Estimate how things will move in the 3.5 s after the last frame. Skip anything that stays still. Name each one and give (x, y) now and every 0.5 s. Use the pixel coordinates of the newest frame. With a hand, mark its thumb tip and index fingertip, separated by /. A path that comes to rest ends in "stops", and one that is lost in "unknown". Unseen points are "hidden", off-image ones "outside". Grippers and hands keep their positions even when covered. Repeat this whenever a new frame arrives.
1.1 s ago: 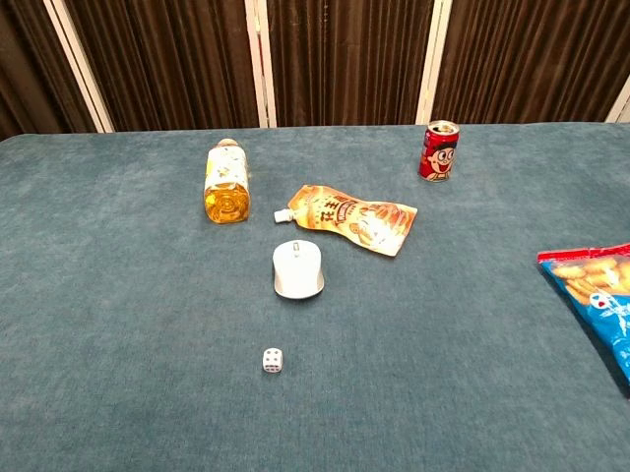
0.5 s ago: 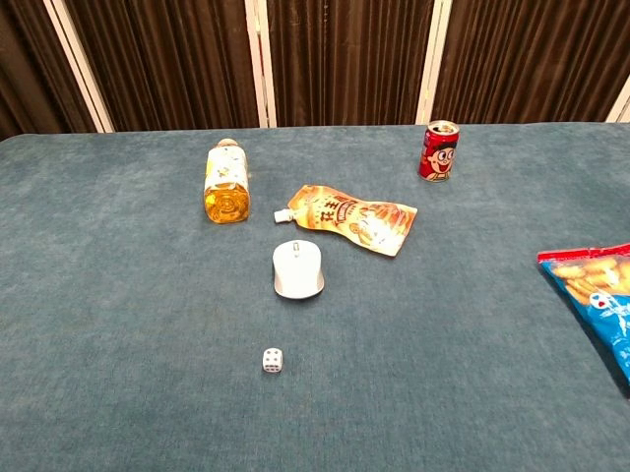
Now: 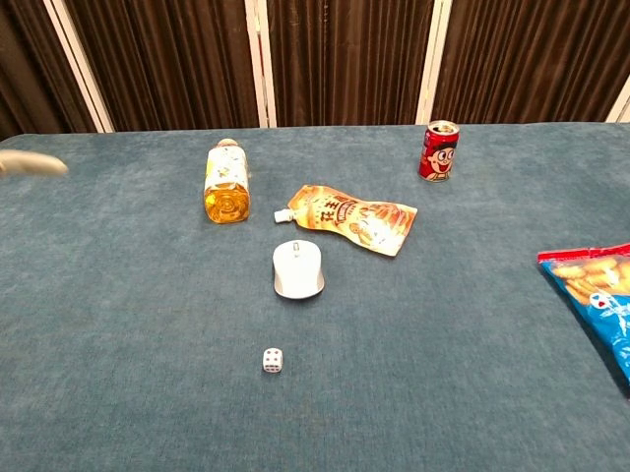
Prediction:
small white die: (273, 360) (273, 360) (273, 360) (273, 360) (271, 360) (261, 358) (256, 359) (256, 359)
five-fingered robot hand: (0, 246)/(66, 169) (75, 311)/(176, 265) (148, 349)/(245, 318) (179, 371)/(272, 342) (183, 386)/(275, 358) (156, 387)/(249, 354) (79, 340)/(174, 281) (7, 287)/(103, 186)

